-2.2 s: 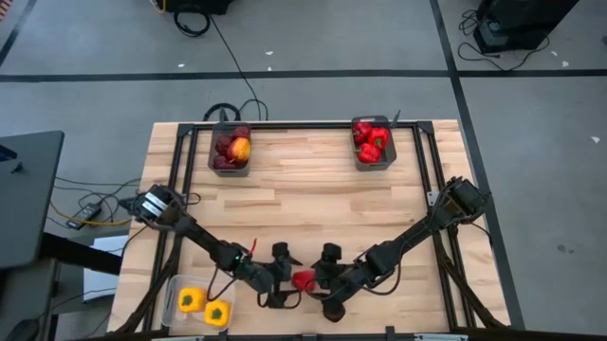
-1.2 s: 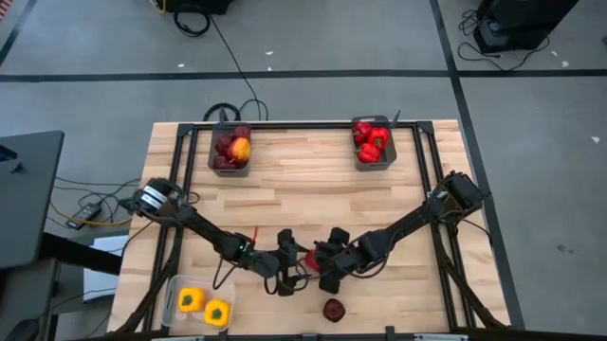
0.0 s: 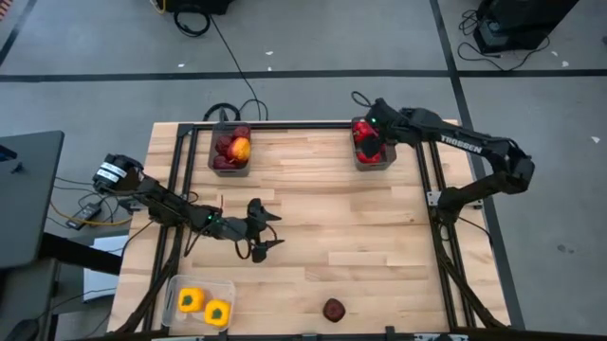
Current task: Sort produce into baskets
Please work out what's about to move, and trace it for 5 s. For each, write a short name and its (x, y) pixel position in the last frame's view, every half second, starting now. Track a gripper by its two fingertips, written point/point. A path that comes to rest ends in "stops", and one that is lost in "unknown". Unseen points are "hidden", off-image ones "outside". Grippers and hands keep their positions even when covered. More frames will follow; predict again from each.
red bell pepper: (374, 138) (378, 144) (381, 148) stops
robot's left gripper: (282, 220)/(284, 241) (281, 218)/(284, 239) (282, 217)/(285, 238) (286, 222)/(286, 245) (288, 231)/(286, 254) (306, 241)/(305, 265) (314, 244)/(313, 268) (312, 250)/(311, 274) (308, 261)/(306, 285) (308, 263)/(305, 288) (325, 288)/(317, 316)
robot's right gripper: (372, 141)/(385, 132) (376, 157)/(391, 147) (371, 147)/(388, 138) (360, 167)/(374, 156) (345, 227)/(356, 211) (335, 267)/(343, 247) (325, 302)/(333, 281) (333, 322)/(342, 297) (331, 322)/(339, 296) (333, 318)/(339, 292) (344, 310)/(355, 286)

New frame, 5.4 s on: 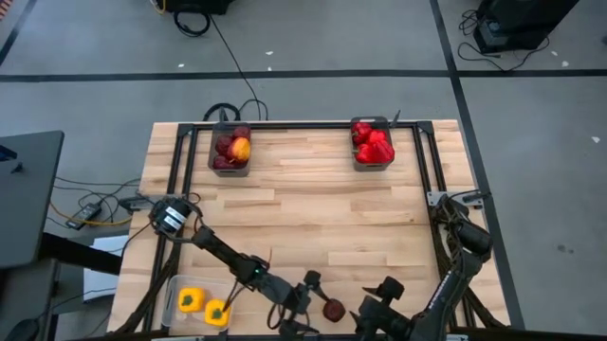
dark red plum: (334, 310) (334, 310) (334, 309) (313, 273) (287, 228) (261, 183) (238, 148) (221, 123) (225, 122) stops
robot's left gripper: (332, 304)/(319, 332) (336, 293)/(326, 321) (342, 298)/(333, 325) (343, 291)/(341, 308) (324, 241)/(326, 258) (267, 180)/(275, 193) (236, 135)/(251, 143) (219, 123)/(234, 127) (218, 116)/(236, 121) (240, 124)/(250, 134) (258, 150)/(260, 156)
robot's right gripper: (351, 311)/(364, 288) (350, 310)/(363, 287) (349, 308)/(361, 286) (348, 304)/(362, 282) (348, 285)/(365, 266) (348, 254)/(366, 242) (344, 236)/(361, 223) (343, 211)/(359, 198) (345, 201)/(360, 189) (307, 217)/(314, 200) (294, 201)/(294, 200)

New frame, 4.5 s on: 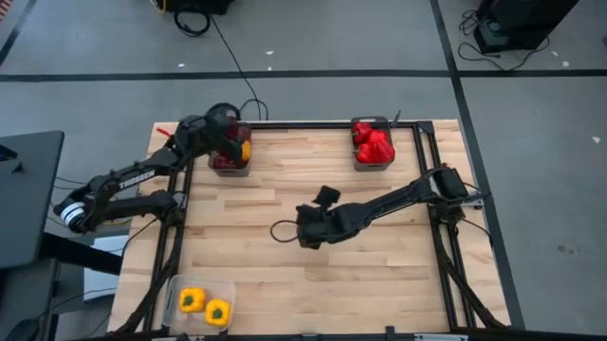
robot's left gripper: (240, 124)/(250, 134) (258, 150)/(260, 156) (256, 167)/(256, 172) (249, 169)/(250, 174) (248, 183)/(248, 188) (224, 180)/(224, 186) (220, 179)/(220, 184) (225, 180)/(225, 186) (222, 179)/(223, 184) (230, 184)/(230, 189) (236, 190)/(236, 195)
robot's right gripper: (307, 217)/(314, 200) (294, 201)/(294, 200) (322, 182)/(322, 182) (347, 184)/(347, 184) (349, 187)/(349, 186) (355, 177)/(355, 176) (371, 168)/(371, 167) (372, 189)/(372, 189) (385, 191)/(385, 190) stops

